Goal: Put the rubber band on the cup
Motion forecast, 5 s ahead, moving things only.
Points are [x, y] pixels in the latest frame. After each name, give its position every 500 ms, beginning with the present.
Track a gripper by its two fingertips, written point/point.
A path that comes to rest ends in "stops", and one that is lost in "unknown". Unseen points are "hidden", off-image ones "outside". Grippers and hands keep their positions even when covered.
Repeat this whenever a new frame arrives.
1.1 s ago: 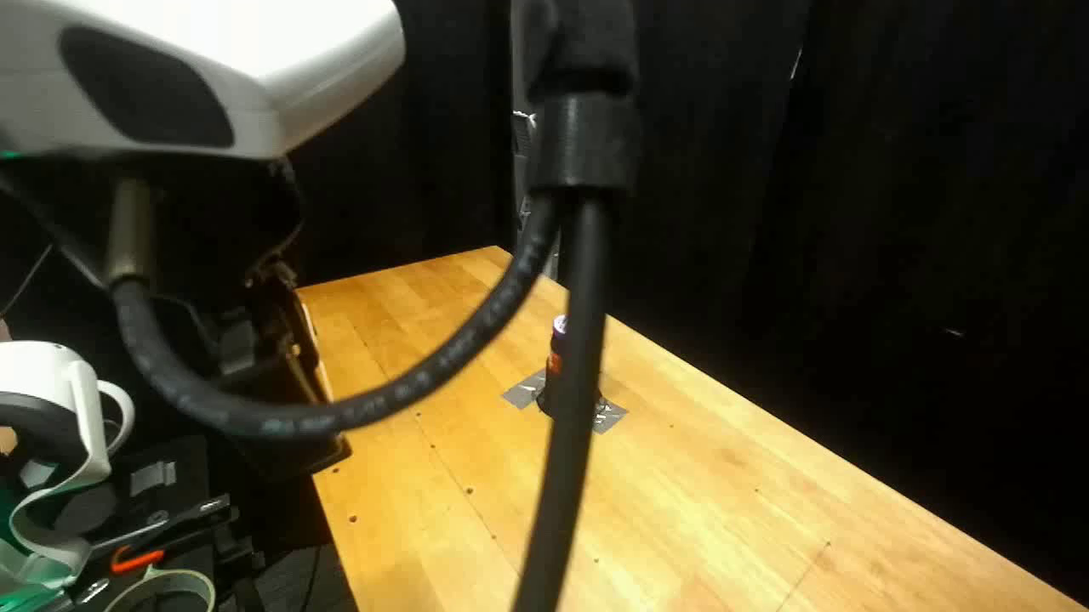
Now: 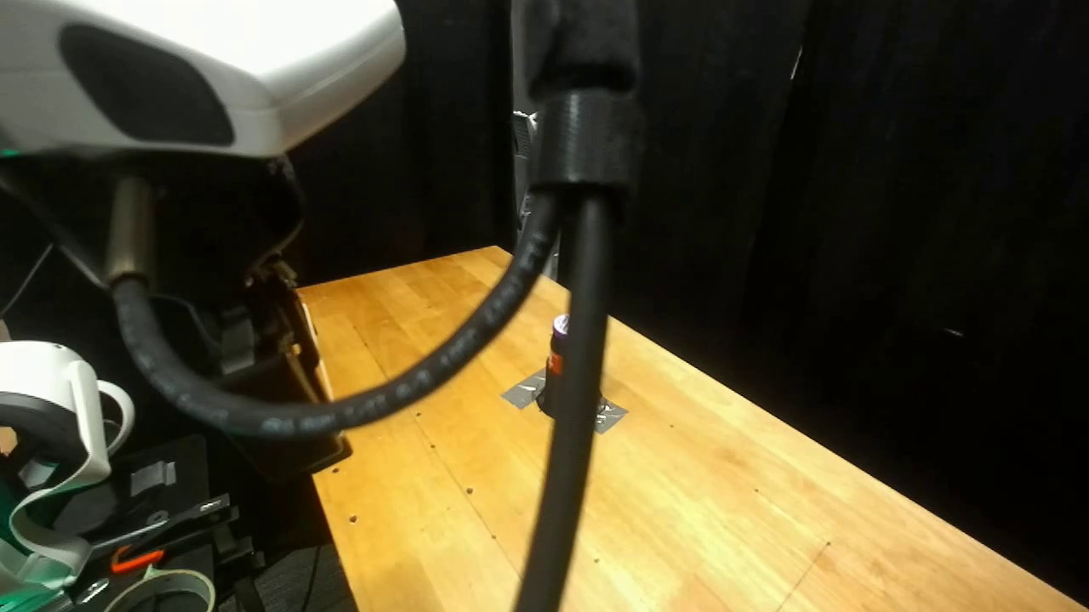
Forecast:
thin rubber band: [269, 389] [310, 351] [396, 304] [497, 280] [553, 286] [578, 297] [595, 307] [603, 315] [597, 320] [583, 324] [576, 328]
gripper: [332, 460]/[302, 348] [352, 412]/[317, 327] [418, 327]/[371, 293] [529, 303]/[478, 285] [587, 311]/[537, 290] [601, 312]/[554, 293] [620, 320]/[574, 302] [628, 336]/[583, 316] [619, 345]/[576, 321] [609, 347]/[568, 322] [591, 352]/[553, 326]

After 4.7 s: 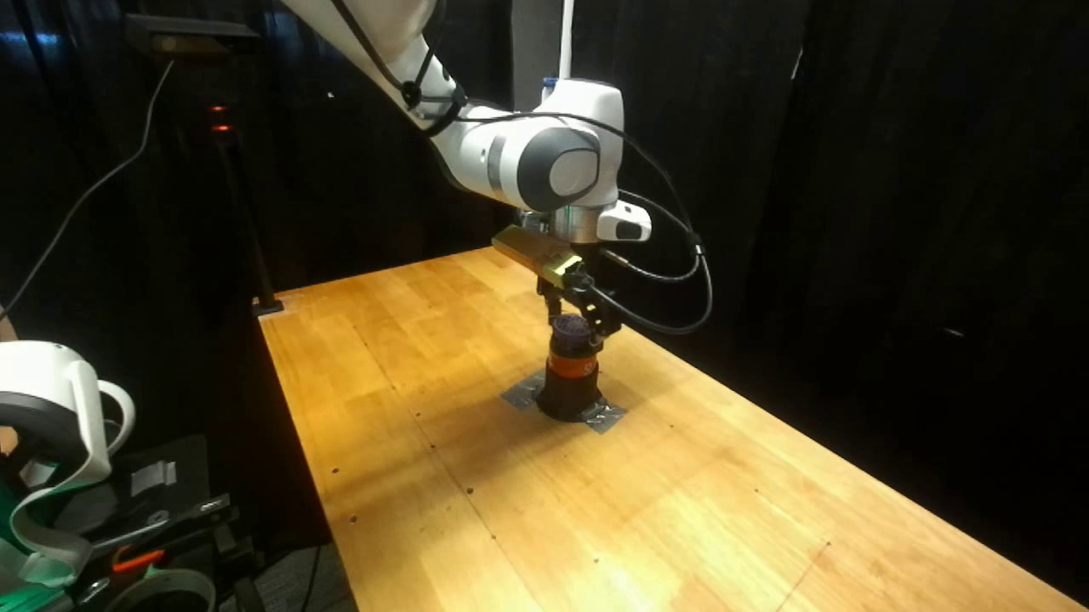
thin rubber band: [575, 326] [577, 329] [582, 330] [589, 333] [590, 335] [592, 336] [580, 343] [565, 348] [561, 351] [564, 349] [558, 343]
gripper: [595, 350]/[556, 325] [593, 352]/[554, 327] [603, 349]/[564, 326] [613, 352]/[573, 331] [614, 356]/[574, 335] [619, 356]/[579, 336] [604, 362]/[566, 340] [580, 373]/[542, 347] [563, 384]/[530, 357] [542, 365]/[530, 355] [518, 336]/[517, 335]

